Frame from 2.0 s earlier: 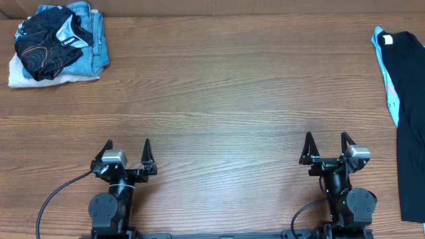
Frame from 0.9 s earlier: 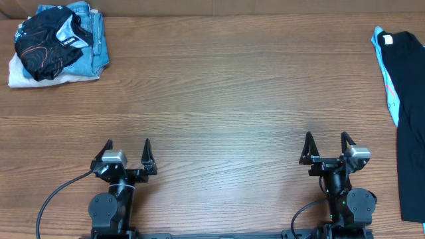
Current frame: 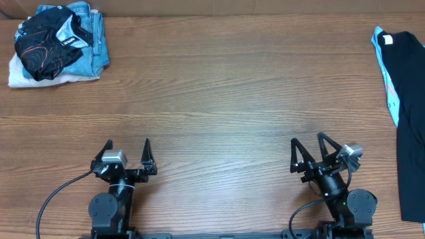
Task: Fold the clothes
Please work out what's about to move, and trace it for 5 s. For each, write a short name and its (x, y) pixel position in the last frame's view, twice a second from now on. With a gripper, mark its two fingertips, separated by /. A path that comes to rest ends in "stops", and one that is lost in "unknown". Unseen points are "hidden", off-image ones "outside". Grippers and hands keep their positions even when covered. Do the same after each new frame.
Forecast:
black shirt: (413, 113) (413, 113) (413, 113) (413, 113) (413, 113) (413, 113) (413, 113) (413, 113) (411, 107) (406, 101) (387, 105)
light blue t-shirt: (408, 110) (408, 110) (408, 110) (408, 110) (408, 110) (408, 110) (408, 110) (408, 110) (406, 105) (402, 99) (400, 94)
robot's right gripper: (292, 140)/(318, 134) (303, 137)/(331, 124) (354, 56)/(392, 68) (385, 44)/(417, 61) (400, 51)/outside (398, 78)/(419, 90) (396, 85)/(415, 94) (408, 91)/(408, 91) (404, 88)/(404, 88) (418, 53)/(418, 53) (413, 35)/(413, 35)

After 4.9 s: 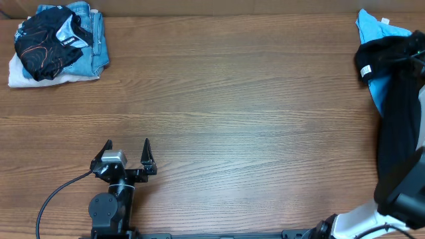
black shirt: (400, 106) (336, 101) (273, 96) (260, 96) stops
robot's left gripper: (111, 141)/(145, 139) (111, 141)/(145, 139) (111, 141)/(145, 139) (111, 141)/(145, 139) (111, 141)/(145, 139) (121, 138)/(155, 140) (148, 137)/(177, 152) (165, 125)/(188, 133) (178, 122)/(206, 124) (180, 112)/(207, 121) (195, 102)/(220, 116)
robot's right gripper: (413, 42)/(413, 42) (341, 18)/(341, 18) (201, 72)/(205, 72) (242, 60)/(267, 62) (273, 85)/(305, 94) (283, 100)/(314, 113) (287, 102)/(316, 116) (284, 99)/(312, 114) stops

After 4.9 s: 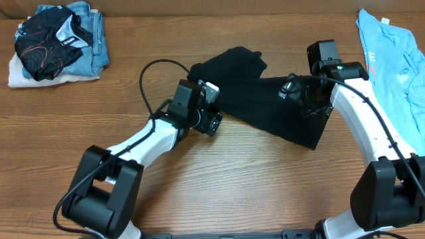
black shirt: (260, 96) (260, 96) (260, 96) (259, 97) (248, 101) (221, 110) (207, 115) stops
robot's left gripper: (194, 103)/(219, 117) (197, 98)/(221, 113) (201, 102)/(217, 111) (204, 107)/(204, 107) (166, 106)/(166, 106) (125, 122)/(125, 122) (87, 134)/(117, 128) (115, 125)/(148, 117) (124, 126)/(155, 118) (125, 127)/(156, 118) (127, 128)/(158, 120)
robot's right gripper: (284, 97)/(312, 112) (284, 98)/(313, 114) (284, 99)/(313, 114) (284, 99)/(313, 114) (284, 99)/(313, 116) (285, 103)/(313, 120) (285, 106)/(313, 123) (275, 98)/(300, 114) (268, 79)/(291, 92) (271, 77)/(295, 85) (273, 78)/(293, 84)

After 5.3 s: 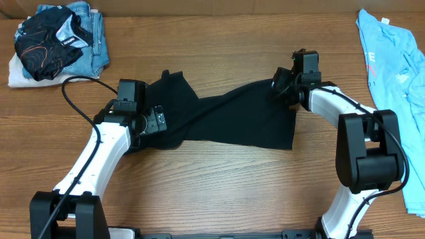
robot's right gripper: (275, 78)/(291, 83) (276, 80)/(289, 84) (283, 78)/(283, 78) (293, 70)/(294, 71) (295, 70)/(297, 71) (282, 59)/(296, 64) (277, 70)/(290, 75) (286, 76)/(286, 76) (284, 66)/(296, 70) (284, 66)/(295, 70) (287, 71)/(290, 72)

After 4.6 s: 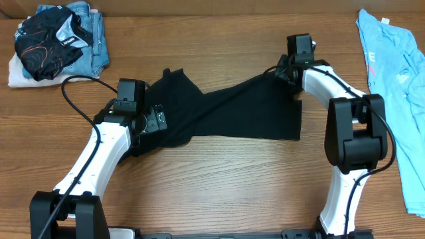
black shirt: (211, 111) (211, 112) (211, 113) (213, 116) (223, 122) (234, 126) (234, 126) (233, 125) (211, 114) (183, 112) (169, 116)
robot's left gripper: (127, 126)/(158, 118) (128, 125)/(157, 117) (130, 129)/(154, 122) (129, 127)/(154, 120) (153, 125)/(183, 125) (157, 129)/(183, 126) (162, 139)/(183, 134) (173, 134)/(173, 134) (157, 85)/(157, 85) (126, 67)/(127, 67) (110, 70)/(110, 70)
robot's right gripper: (283, 69)/(294, 73) (288, 71)/(289, 71) (303, 74)/(303, 74) (325, 90)/(325, 90) (350, 118)/(350, 118) (359, 119)/(362, 122) (355, 111)/(359, 117) (351, 108)/(357, 117) (342, 101)/(349, 111) (308, 95)/(328, 112) (262, 113)/(287, 127)

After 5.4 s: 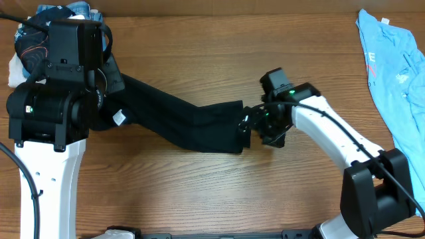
black shirt: (163, 116) (166, 127) (166, 131) (169, 130) (194, 115) (219, 101) (237, 96) (242, 95) stops
robot's left gripper: (94, 69)/(95, 69) (91, 70)/(93, 69) (89, 80)/(98, 77) (88, 83)/(99, 80) (95, 90)/(108, 86) (139, 120)/(150, 117) (190, 143)/(204, 140) (201, 147)/(216, 145) (199, 122)/(216, 126) (213, 134)/(228, 144) (204, 123)/(221, 135)
robot's right gripper: (237, 133)/(262, 143) (217, 148)/(241, 154) (221, 142)/(245, 148) (229, 148)/(235, 150) (238, 131)/(238, 131) (288, 57)/(288, 57) (296, 58)/(296, 59) stops

